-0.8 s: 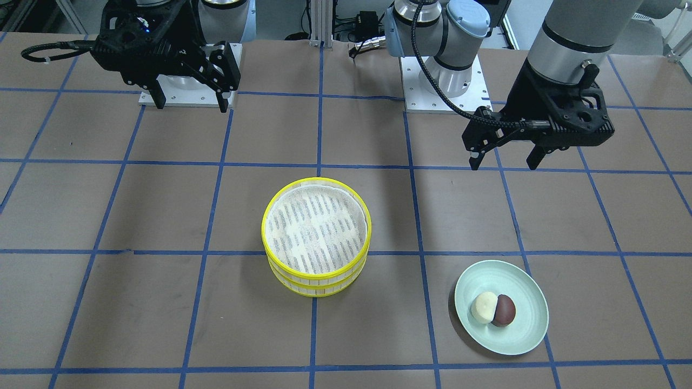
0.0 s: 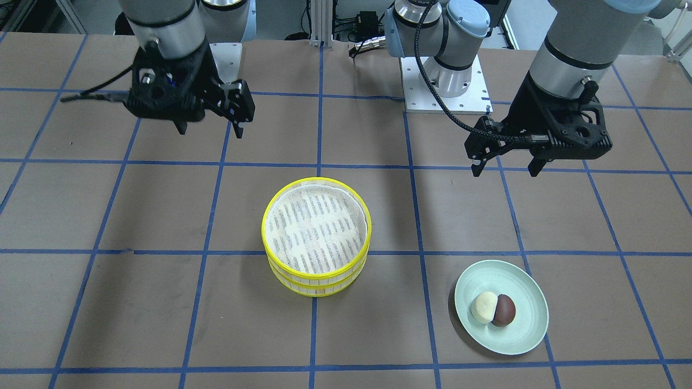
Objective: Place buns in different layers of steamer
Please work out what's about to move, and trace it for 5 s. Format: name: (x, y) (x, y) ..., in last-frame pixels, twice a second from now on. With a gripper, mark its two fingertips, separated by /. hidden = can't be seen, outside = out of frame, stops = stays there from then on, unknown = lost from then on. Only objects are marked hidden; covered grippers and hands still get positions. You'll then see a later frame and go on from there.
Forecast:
yellow-rimmed steamer layer: (317, 231) (317, 231) (317, 231) (309, 216) (277, 193) (220, 184) (185, 178) (180, 177) (176, 176) (184, 181) (199, 189)
white bun: (484, 307) (484, 307) (484, 307) (484, 307) (484, 307) hidden hidden hidden (334, 239) (320, 244) (299, 252)
robot's left gripper: (527, 174)/(475, 174) (538, 221)/(484, 214) (526, 283)/(477, 266) (506, 303)/(470, 287) (502, 309)/(476, 295) (488, 303)/(485, 302) (493, 303)/(492, 302) (446, 274)/(446, 274) (353, 240)/(352, 240) (328, 222)/(326, 221) (359, 225)/(324, 223)
robot's right gripper: (239, 135)/(187, 131) (278, 203)/(236, 199) (277, 224)/(252, 222) (263, 214)/(260, 214) (217, 185)/(213, 185) (144, 174)/(140, 174) (129, 179)/(124, 179) (122, 177)/(118, 177) (120, 174)/(116, 174) (120, 174)/(116, 174) (136, 176)/(132, 175)

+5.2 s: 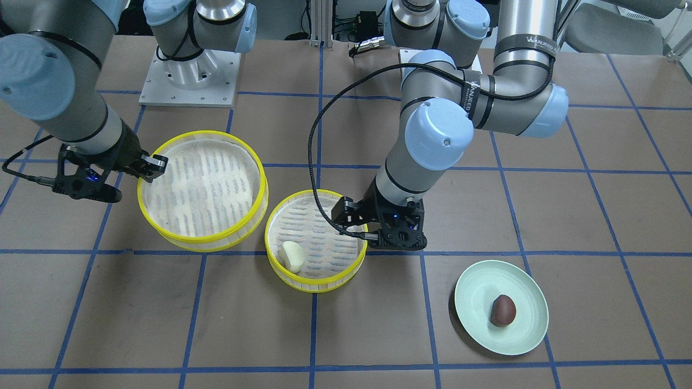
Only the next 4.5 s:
yellow-rimmed steamer layer: (203, 191) (273, 214) (320, 229) (319, 229) stops
dark brown bun: (504, 310) (504, 310) (504, 310) (504, 310) hidden hidden hidden (385, 244) hidden hidden
robot's left gripper: (385, 234)/(344, 231) (489, 264)/(444, 257) (532, 293)/(488, 283) (529, 321)/(487, 311) (515, 320)/(492, 314) (515, 312)/(506, 311) (481, 282)/(476, 282) (379, 242)/(374, 242) (319, 213)/(314, 214) (329, 208)/(299, 209)
robot's right gripper: (152, 179)/(148, 178) (238, 204)/(234, 203) (276, 211)/(272, 210) (271, 214)/(268, 213) (268, 214)/(265, 213) (269, 215)/(260, 213) (272, 164)/(224, 155) (236, 100)/(180, 95) (203, 97)/(143, 94) (202, 96)/(143, 93)

